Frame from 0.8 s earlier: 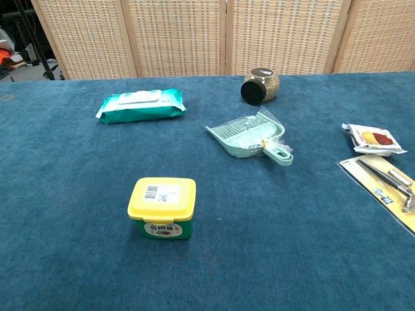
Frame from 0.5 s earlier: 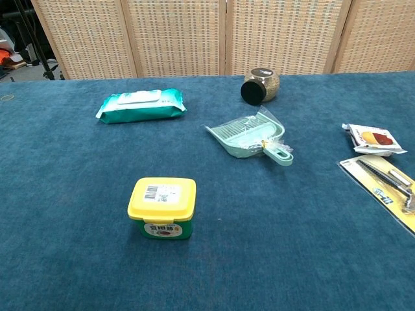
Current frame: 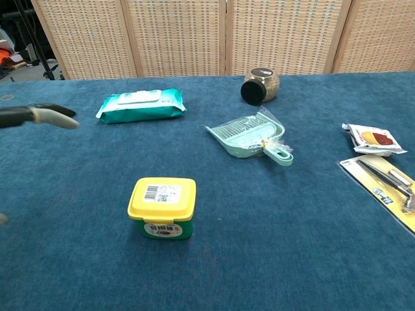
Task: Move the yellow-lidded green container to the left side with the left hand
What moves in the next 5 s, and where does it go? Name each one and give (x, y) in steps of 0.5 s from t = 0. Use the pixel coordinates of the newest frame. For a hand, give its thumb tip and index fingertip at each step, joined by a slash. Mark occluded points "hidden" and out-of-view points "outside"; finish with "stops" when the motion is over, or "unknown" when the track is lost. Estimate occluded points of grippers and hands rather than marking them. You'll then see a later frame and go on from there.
yellow-lidded green container: (163, 207) (163, 207) (158, 200) (133, 187) (21, 159) (1, 180) (3, 184) (3, 185) (4, 185) (3, 185) (0, 189)
left robot hand: (7, 221)/(79, 126) (136, 244)/(187, 156) (148, 228)/(186, 161) (134, 207)/(164, 158) (16, 178)/(58, 133) (0, 200)/(29, 155) outside outside (0, 212)/(16, 149) (0, 204)/(11, 158) outside

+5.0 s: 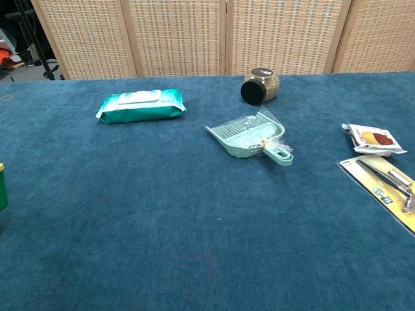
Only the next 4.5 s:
yellow-lidded green container: (0, 189) (1, 192) (3, 190) (4, 189) (4, 189) (3, 189) (1, 200) (2, 203) (13, 186) (18, 181)
left robot hand: outside (0, 217)/(24, 143) outside outside (0, 217)/(5, 144) (0, 207)/(2, 163) outside outside (0, 192)/(30, 122) outside

